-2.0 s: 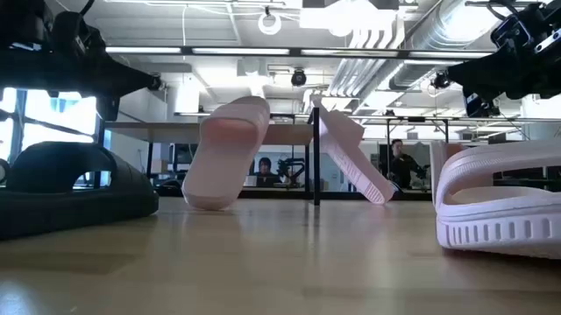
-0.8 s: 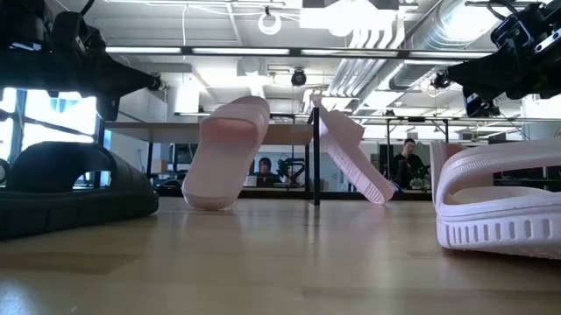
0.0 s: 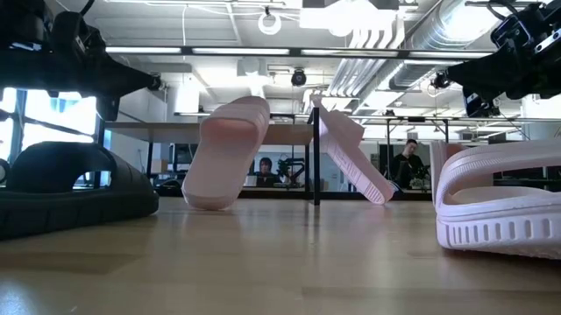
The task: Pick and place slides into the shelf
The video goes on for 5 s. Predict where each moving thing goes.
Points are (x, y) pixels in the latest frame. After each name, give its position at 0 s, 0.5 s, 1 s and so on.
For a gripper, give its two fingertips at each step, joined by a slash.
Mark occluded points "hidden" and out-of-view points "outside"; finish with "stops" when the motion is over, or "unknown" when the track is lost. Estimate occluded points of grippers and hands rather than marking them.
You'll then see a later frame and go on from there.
pink slide sandal: (352, 151) (352, 151) (352, 151) (352, 151) (352, 151) (352, 151) (352, 151) (351, 151) (348, 152) (346, 152) (351, 125)
robot's left gripper: (154, 80)/(154, 80) (154, 80)/(154, 80) (154, 80)/(154, 80) (154, 72)/(154, 71) (152, 44)/(152, 44) stops
robot's right gripper: (446, 74)/(446, 74) (446, 74)/(446, 74) (446, 74)/(446, 74) (444, 39)/(444, 39) (427, 43)/(427, 47) (381, 62)/(385, 77) (362, 110)/(370, 123) (356, 126)/(364, 138) (349, 123)/(355, 136) (348, 123)/(353, 133) (349, 123)/(349, 124)

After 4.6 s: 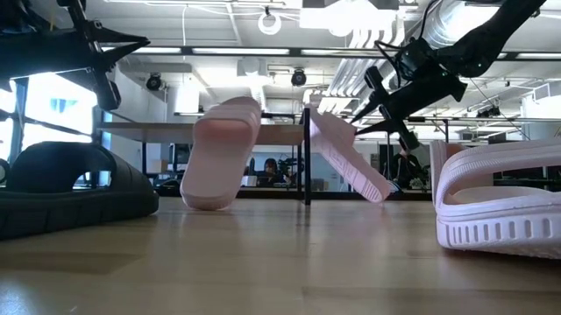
pink slide sandal: (345, 152) (353, 118) (360, 84) (362, 64) (338, 102) (315, 140) (295, 166) (301, 171) (309, 179) (308, 189) (307, 193)
robot's left gripper: (151, 41)/(151, 41) (151, 41)/(151, 41) (151, 41)/(151, 41) (140, 9)/(140, 9) (139, 7)/(139, 7) outside outside (150, 7)/(150, 7) (196, 46)/(196, 46) (213, 71)/(214, 64) (221, 101)/(223, 92)
robot's right gripper: (348, 124)/(352, 132) (349, 119)/(349, 120) (364, 64)/(364, 64) (368, 20)/(368, 20) (356, 41)/(356, 41) (321, 93)/(321, 93) (309, 124)/(309, 124) (313, 132)/(313, 132) (320, 139)/(320, 139) (323, 137)/(325, 141) (319, 135)/(323, 144)

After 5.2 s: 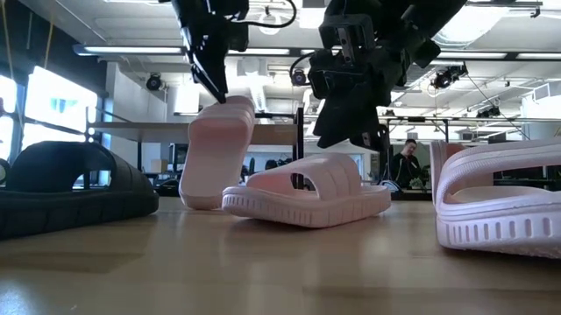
pink slide sandal: (217, 153) (217, 153) (214, 151) (219, 129) (244, 55) (264, 8) (273, 4) (280, 3) (282, 3) (298, 10) (290, 18)
robot's left gripper: (223, 102)/(225, 95) (228, 114)/(229, 107) (225, 115)/(225, 108) (220, 99)/(220, 98) (244, 6)/(244, 5) outside outside outside outside (256, 12)/outside outside
robot's right gripper: (318, 134)/(322, 144) (317, 134)/(321, 143) (317, 135)/(321, 144) (316, 135)/(319, 145) (314, 11)/(313, 19) outside outside outside outside outside (305, 2)/(306, 0)

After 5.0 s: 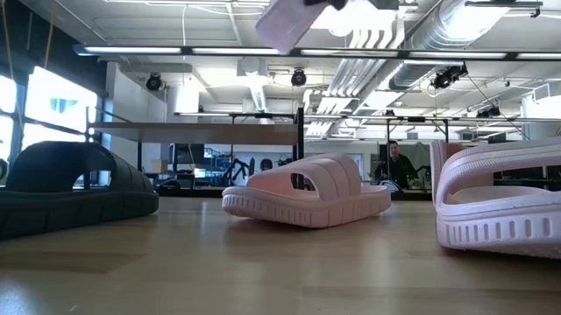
pink slide sandal: (290, 18) (258, 59) (231, 94) (224, 98) (222, 106) (222, 111) stops
robot's left gripper: outside outside outside outside outside outside outside (211, 41)/(214, 30) (223, 72)/(225, 73) (233, 101)/(235, 106) (224, 110)/(227, 115)
robot's right gripper: (305, 2)/(306, 0) (250, 63)/(251, 62) (237, 83)/(238, 81) (231, 94)/(236, 91) (226, 97)/(235, 95) (233, 84)/(242, 83) (315, 11)/(314, 44) (351, 51)/(353, 95) (333, 87)/(338, 117) (327, 110)/(334, 140) (329, 114)/(336, 144)

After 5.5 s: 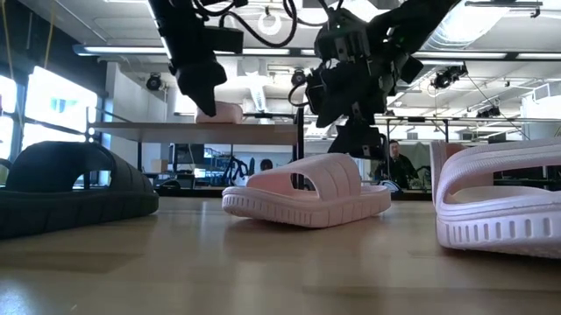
pink slide sandal: (307, 193) (306, 193) (304, 194) (300, 195) (298, 150) (322, 55) (327, 16) (326, 12) (325, 12) (324, 13) (317, 10)
robot's left gripper: (210, 111)/(213, 117) (206, 84)/(211, 88) (204, 74)/(210, 74) (203, 77)/(209, 75) (208, 38)/(214, 26) outside outside (268, 4)/outside (269, 12)/outside (270, 9)/(271, 6) (262, 7)/(263, 5)
robot's right gripper: (321, 127)/(331, 154) (312, 137)/(323, 166) (311, 143)/(318, 162) (311, 160)/(314, 169) (295, 121)/(295, 121) (315, 28)/(315, 28) outside outside outside outside outside

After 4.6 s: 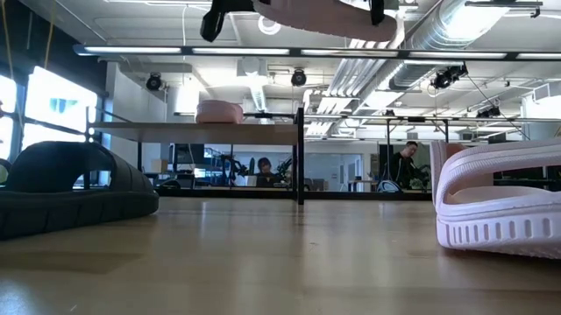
pink slide sandal: (324, 13) (317, 10) hidden hidden hidden hidden hidden hidden (311, 13) (286, 17) (269, 20)
robot's left gripper: (270, 10)/(271, 7) (259, 7)/(260, 5) outside outside outside outside outside (235, 4)/outside outside outside outside
robot's right gripper: outside outside outside outside outside outside outside outside (342, 12)/(343, 9) (301, 8)/(304, 4) (288, 26)/(291, 22)

